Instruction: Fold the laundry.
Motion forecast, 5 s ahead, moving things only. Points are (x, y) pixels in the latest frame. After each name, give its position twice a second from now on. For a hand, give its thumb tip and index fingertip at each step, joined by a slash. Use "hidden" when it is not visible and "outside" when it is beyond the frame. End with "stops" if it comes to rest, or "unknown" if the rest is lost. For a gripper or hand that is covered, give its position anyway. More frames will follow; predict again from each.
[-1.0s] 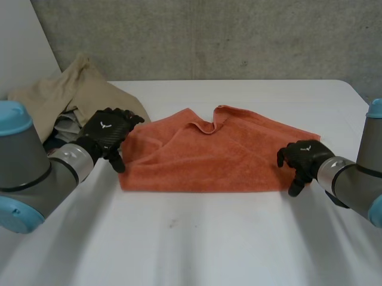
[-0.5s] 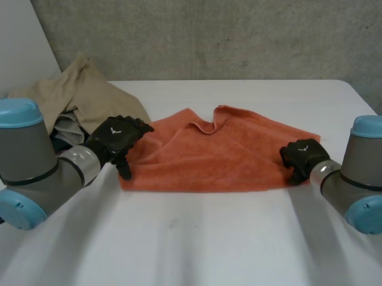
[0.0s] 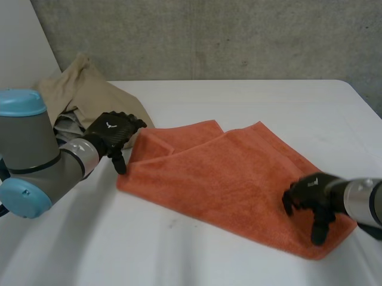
orange towel: (238, 183) (238, 183) (238, 183) (238, 183) (239, 182) (238, 183) (239, 182) (244, 180) (210, 136) (226, 132) (225, 116)
left robot hand: (122, 172)/(146, 126) (121, 182)/(143, 141) (122, 180)/(140, 147) (122, 178)/(138, 154) (122, 170)/(134, 154) (120, 163)/(140, 137) (115, 188)/(141, 151) (127, 158)/(137, 136) (106, 112)/(115, 92) (145, 169)/(153, 150) (180, 142)/(194, 100)
right robot hand: (318, 241)/(289, 213) (251, 162)/(232, 132) (257, 167)/(238, 135) (263, 172)/(244, 138) (267, 169)/(249, 133) (227, 167)/(197, 128) (245, 171)/(216, 131) (239, 157)/(211, 118) (254, 86)/(244, 71) (286, 142)/(274, 123) (242, 55)/(240, 38)

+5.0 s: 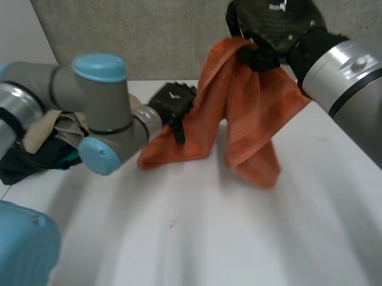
orange towel: (225, 116) (209, 108) (196, 104) (196, 143) (200, 124) (207, 99) (213, 96) (216, 129) (217, 133) (217, 146) (221, 187)
left robot hand: (180, 142)/(194, 100) (155, 104)/(162, 88) (132, 119)/(144, 92) (110, 157)/(128, 119) (73, 101)/(80, 77) (76, 44)/(78, 31) (94, 40)/(97, 31) (99, 116)/(101, 105) (91, 118)/(94, 108) (90, 145)/(96, 134) (75, 221)/(93, 203)
right robot hand: (242, 55)/(240, 38) (270, 71)/(264, 53) (278, 115)/(270, 98) (285, 155)/(277, 138) (312, 118)/(304, 100) (324, 73)/(315, 54) (316, 74)/(308, 55) (290, 151)/(286, 138) (310, 170)/(308, 154) (323, 178)/(317, 168) (380, 216)/(360, 202)

